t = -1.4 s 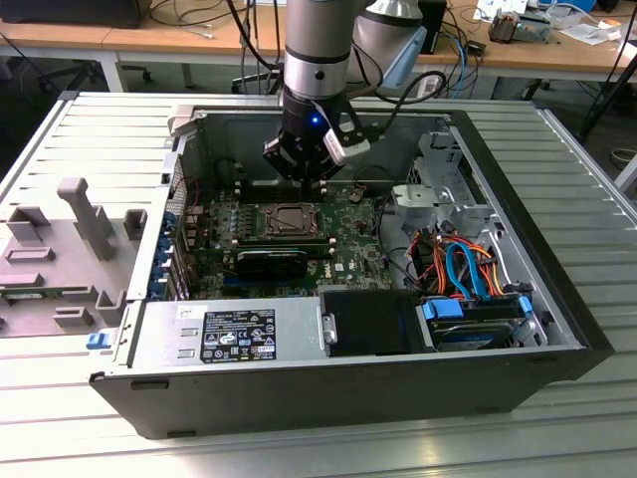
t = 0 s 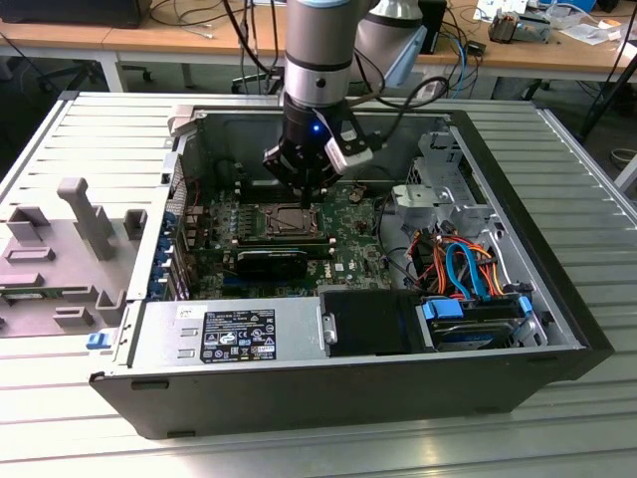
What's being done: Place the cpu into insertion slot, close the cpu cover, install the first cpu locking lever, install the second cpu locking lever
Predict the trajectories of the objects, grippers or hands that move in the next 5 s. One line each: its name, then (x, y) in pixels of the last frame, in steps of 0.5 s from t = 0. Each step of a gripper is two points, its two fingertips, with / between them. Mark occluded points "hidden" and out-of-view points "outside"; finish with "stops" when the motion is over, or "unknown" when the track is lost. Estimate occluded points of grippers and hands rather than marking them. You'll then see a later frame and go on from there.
gripper: (306, 207)/(306, 207) (307, 213)/(306, 213) (308, 223)/(308, 223) (311, 232)/(310, 232) (304, 235)/(304, 235) (279, 236)/(279, 236) (272, 238)/(271, 238) (266, 239)/(266, 239) stops

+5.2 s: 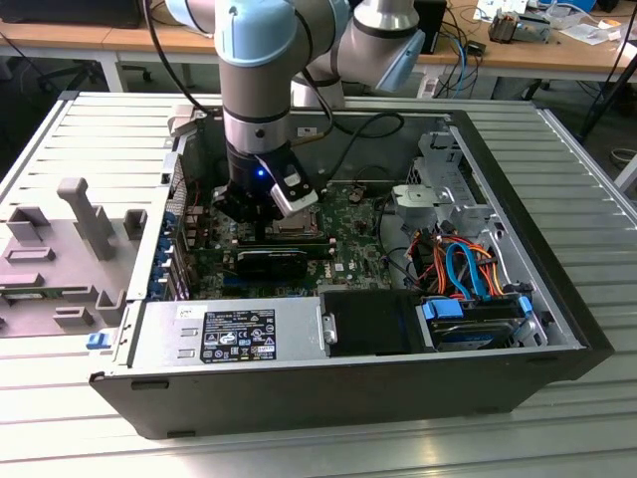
gripper: (261, 237)/(261, 237) (261, 236)/(261, 236) (261, 236)/(261, 236) (261, 234)/(261, 234) (261, 232)/(261, 232) (268, 234)/(268, 234) (280, 234)/(280, 234) (287, 234)/(286, 234) (290, 234)/(289, 234) (298, 234)/(298, 234) (303, 235)/(303, 235)

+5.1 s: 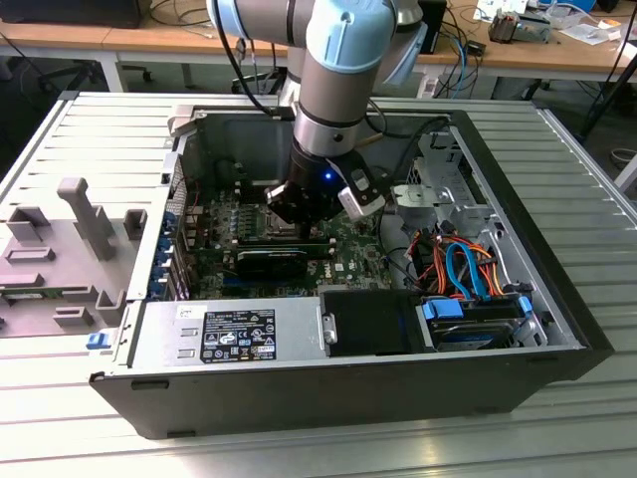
gripper: (303, 236)/(303, 236) (304, 237)/(303, 237) (300, 237)/(299, 237) (292, 238)/(292, 238) (286, 239)/(286, 239) (282, 239)/(282, 239) (278, 240)/(278, 240) (273, 240)/(273, 240) (267, 241)/(266, 241) (262, 241)/(262, 241) (259, 240)/(259, 240)

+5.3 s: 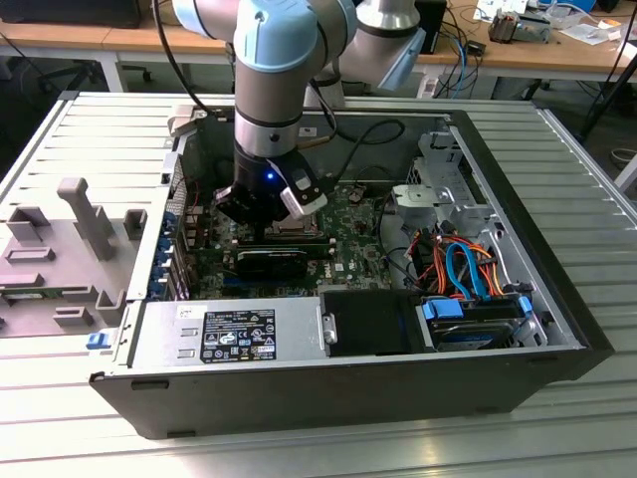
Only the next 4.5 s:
gripper: (259, 237)/(259, 237) (260, 236)/(259, 236) (260, 237)/(259, 237) (260, 238)/(259, 238) (274, 237)/(274, 237) (286, 236)/(286, 236) (293, 236)/(293, 236) (296, 228)/(295, 228) (296, 221)/(296, 221) (296, 219)/(296, 219)

